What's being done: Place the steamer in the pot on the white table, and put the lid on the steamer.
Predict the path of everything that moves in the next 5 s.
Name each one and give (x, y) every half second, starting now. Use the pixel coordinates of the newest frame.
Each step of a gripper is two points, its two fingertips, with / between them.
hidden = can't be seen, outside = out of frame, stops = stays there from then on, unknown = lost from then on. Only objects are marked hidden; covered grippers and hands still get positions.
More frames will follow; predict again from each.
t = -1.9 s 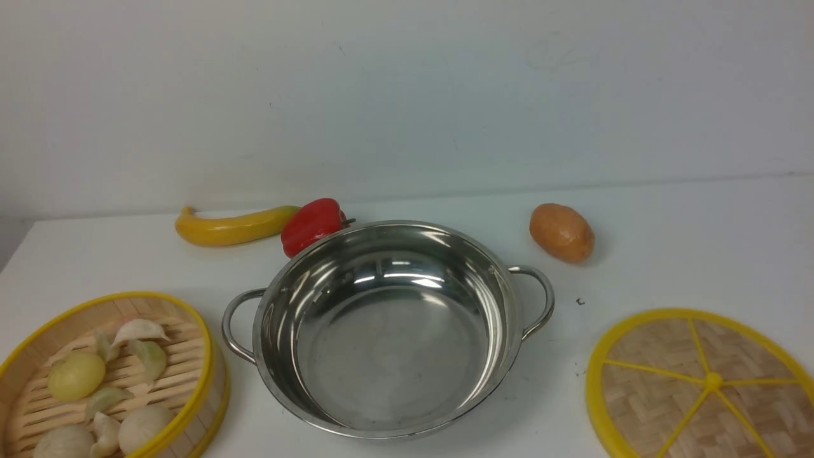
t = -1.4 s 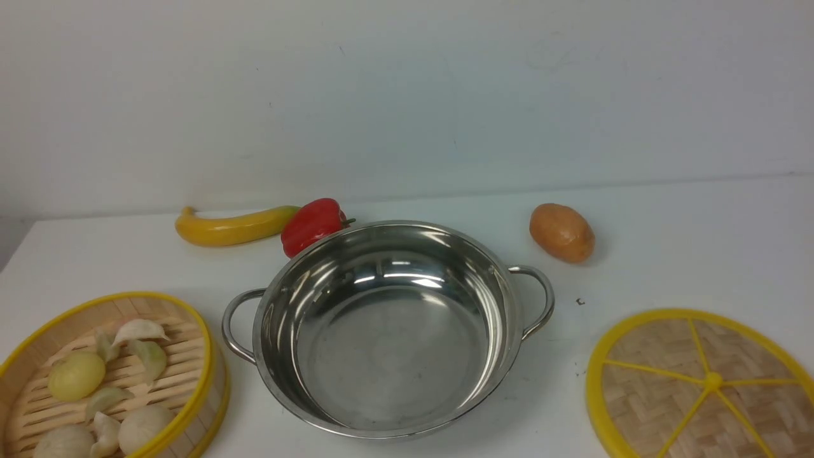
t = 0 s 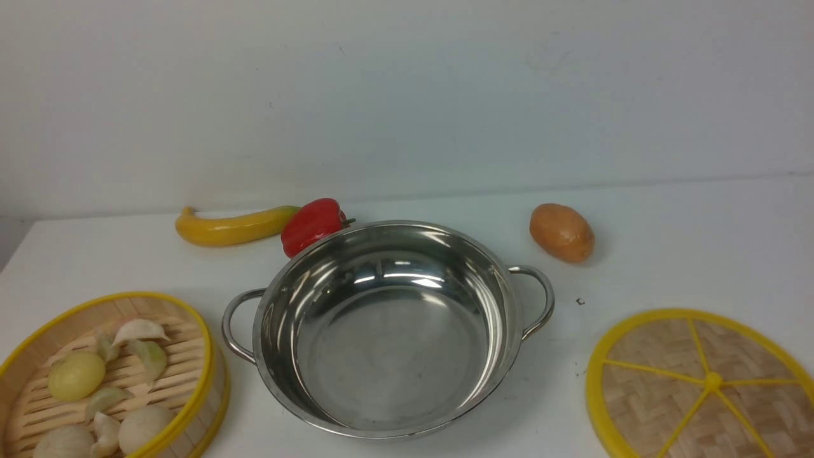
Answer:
robot's left gripper: outside outside (116, 448)/(130, 441) (54, 419)/(88, 421) outside outside outside/(32, 351) outside outside outside/(21, 315) outside/(4, 314)

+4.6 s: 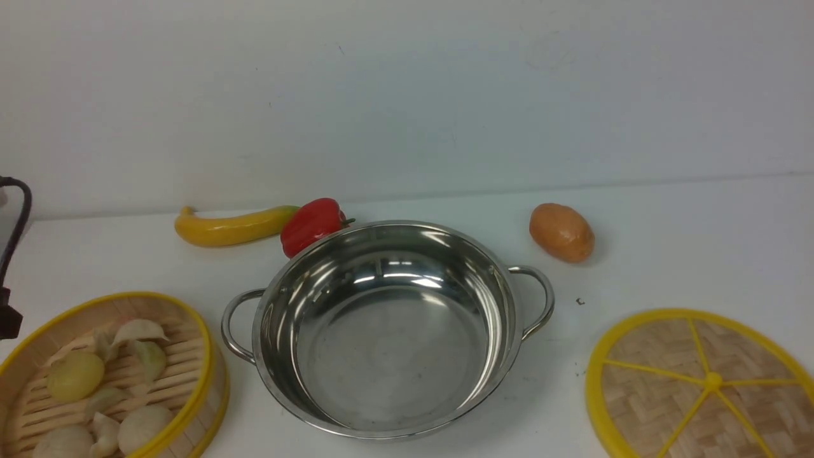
bamboo steamer with dumplings: (104, 392) (104, 392) (104, 392) (104, 392) (104, 392) (104, 392) (89, 362) (117, 298) (184, 268) (271, 268) (346, 272)
robot's left gripper: outside/(24, 307) outside outside outside/(9, 369) outside/(19, 383) (7, 402)/(26, 396) (4, 361)/(7, 360) outside/(2, 301) (92, 213)/(94, 213) (194, 204)/(196, 205) (268, 214)/(271, 214)

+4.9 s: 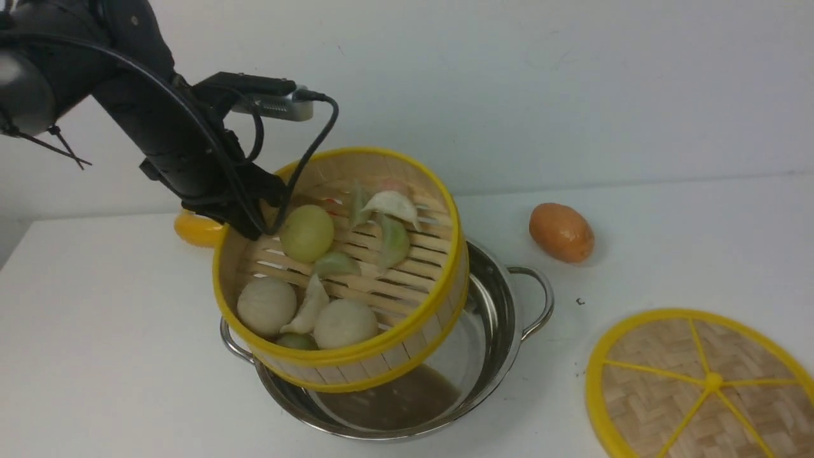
bamboo steamer with dumplings: (341, 268) (365, 288) (379, 308) (376, 316) (383, 316) (387, 314) (388, 322) (387, 326) stops
robot's left gripper: (264, 212)/(266, 212) (291, 232)/(293, 232) (311, 241)/(313, 242) (311, 248)/(314, 249) (318, 249)/(320, 250) (324, 247)/(326, 248) (326, 259)/(329, 260) (322, 257)/(344, 266) (325, 160)/(358, 172) (311, 129)/(345, 143) (245, 4)/(276, 18)

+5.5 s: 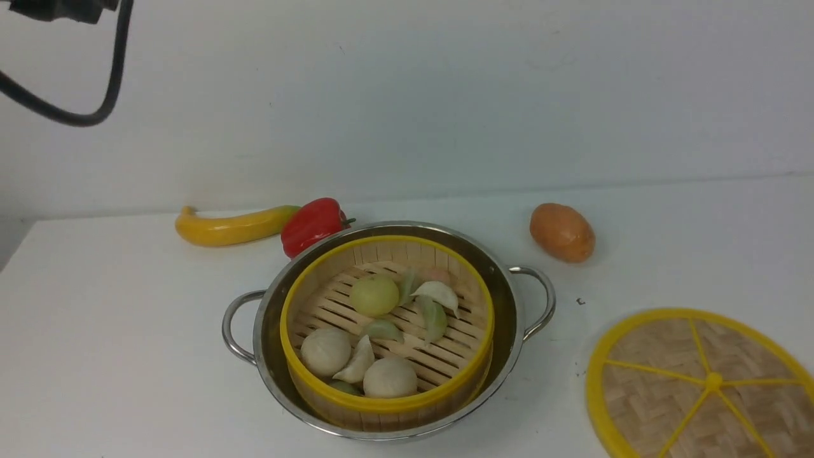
robot's left gripper: outside (88, 45)/(112, 50) (126, 120)/(147, 124) (136, 118)/(157, 122) (138, 117)/(159, 122) (148, 115)/(168, 119) (161, 108)/(180, 112) (205, 130)/(222, 134) stops
robot's right gripper: outside outside outside outside outside (808, 225)/outside outside (769, 331)/(803, 313) (778, 300)/(808, 291) (731, 320)/(757, 311) (711, 351)/(740, 342)

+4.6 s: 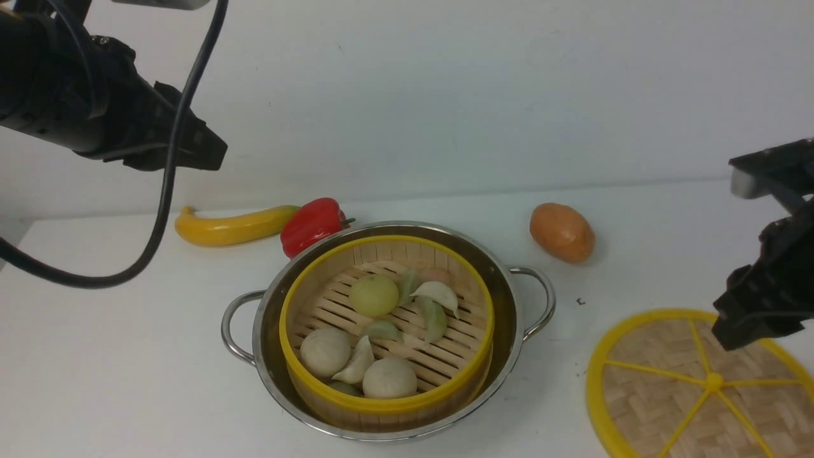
yellow-rimmed woven lid: (712, 394) (712, 394) (712, 394) (712, 394) (712, 394) (714, 393) (716, 368) (692, 281) (619, 252) (543, 261) (472, 283)
robot's left gripper: (211, 130)/(228, 134) (211, 130)/(228, 135) (211, 131)/(228, 135) (186, 139)/(204, 144) (91, 134)/(114, 139) (99, 129)/(122, 132) (98, 130)/(122, 133) (98, 130)/(122, 134) (98, 130)/(123, 134) (97, 139)/(122, 142) (97, 138)/(122, 142)
robot's right gripper: (724, 328)/(749, 319) (707, 357)/(738, 347) (698, 378)/(726, 369) (701, 378)/(726, 370) (704, 380)/(727, 372) (706, 379)/(726, 372) (715, 362)/(728, 358) (697, 243)/(711, 238) (639, 232)/(651, 227) (543, 226)/(555, 219) (452, 239)/(463, 231)

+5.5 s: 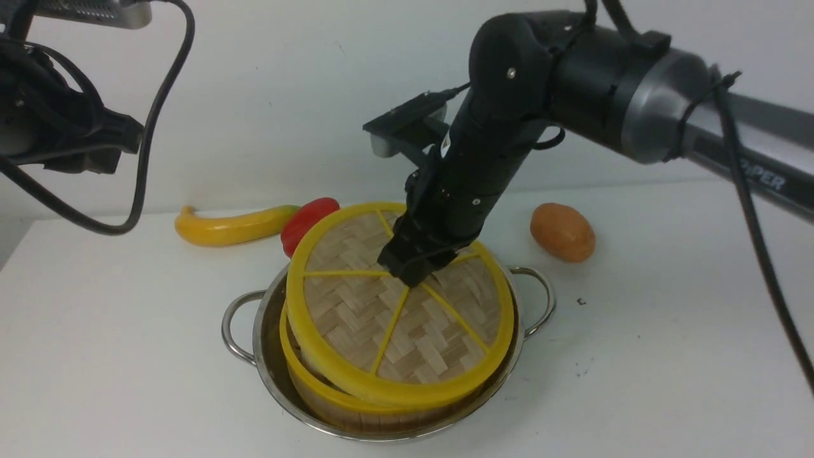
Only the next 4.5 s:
yellow-rimmed woven lid: (401, 305) (395, 305) (390, 311) (386, 322) (378, 310) (374, 304) (382, 315) stops
robot's right gripper: (411, 263)/(422, 255) (398, 263)/(408, 255) (394, 267)/(404, 259) (386, 286)/(395, 277) (367, 259)/(377, 250) (373, 270)/(383, 261) (382, 272)/(392, 263) (382, 281)/(391, 272) (386, 276)/(396, 269) (385, 278)/(398, 267)

